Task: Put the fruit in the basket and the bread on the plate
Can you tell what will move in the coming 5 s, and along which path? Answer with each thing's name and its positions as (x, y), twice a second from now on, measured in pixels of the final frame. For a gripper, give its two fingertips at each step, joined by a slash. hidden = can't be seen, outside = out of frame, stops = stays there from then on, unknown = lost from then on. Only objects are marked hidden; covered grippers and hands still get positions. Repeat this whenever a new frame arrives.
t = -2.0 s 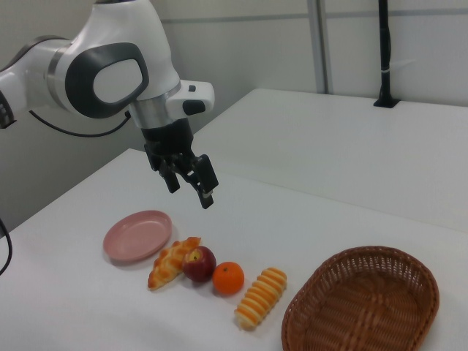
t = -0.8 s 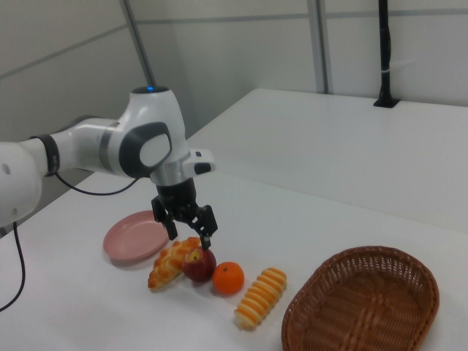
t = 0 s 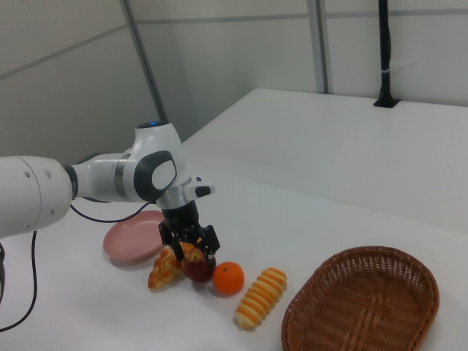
red apple: (199, 264) (201, 264) (208, 257) (220, 238) (233, 220) (324, 295) (364, 326) stops
gripper: (210, 266)/(182, 260) (211, 267)/(183, 263) (209, 270)/(182, 266) (210, 272)/(186, 268) (239, 236)/(217, 226) (372, 332)/(338, 311) (375, 338)/(341, 318) (335, 297)/(300, 280) (274, 287)/(242, 275) (275, 300)/(244, 289) (270, 303)/(248, 295)

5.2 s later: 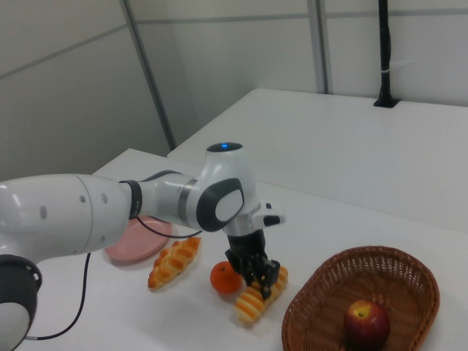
striped bread roll: (262, 294) (212, 262) (161, 230) (148, 227) (146, 232) (147, 238) stops
orange: (226, 278) (226, 278) (226, 278) (226, 278) (226, 278) (226, 278) (229, 280) (232, 282) (246, 288) (279, 304) (313, 319)
gripper: (267, 298)/(253, 291) (235, 246)/(229, 243) (156, 226)/(150, 225) (154, 230)/(151, 230) (152, 231)/(138, 229) (171, 223)/(147, 220) (216, 244)/(193, 238) (234, 278)/(212, 272) (244, 293)/(225, 288) (250, 267)/(231, 260) (325, 317)/(301, 302)

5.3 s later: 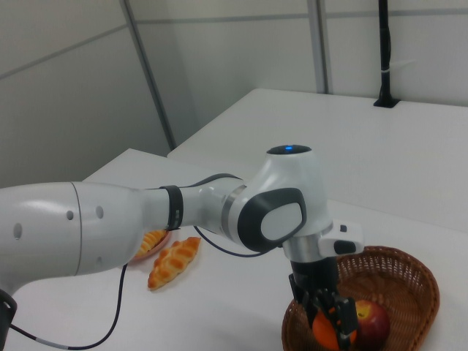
orange: (334, 329) (330, 334) (326, 339) stops
braided golden bread: (173, 262) (173, 262) (173, 262) (173, 262) (173, 262) (161, 248) (149, 235) (139, 225) (134, 230) (129, 235) (125, 238)
gripper: (344, 345)/(317, 327) (330, 314)/(299, 296) (239, 260)/(211, 252) (187, 260)/(162, 256) (180, 265)/(157, 262) (171, 267)/(161, 266) (162, 244)/(158, 243) (126, 223)/(122, 223) (117, 224)/(114, 224) (127, 219)/(110, 219) (136, 206)/(112, 202)

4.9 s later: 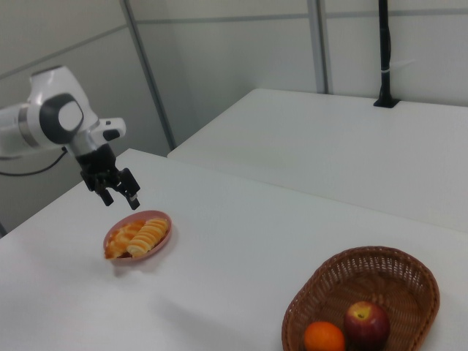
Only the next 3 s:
gripper: (136, 207)/(112, 204) (134, 201)/(112, 191) (172, 210)/(148, 194) (215, 212)/(187, 197) (220, 206)/(191, 192) (220, 207)/(191, 192) (214, 214)/(189, 196)

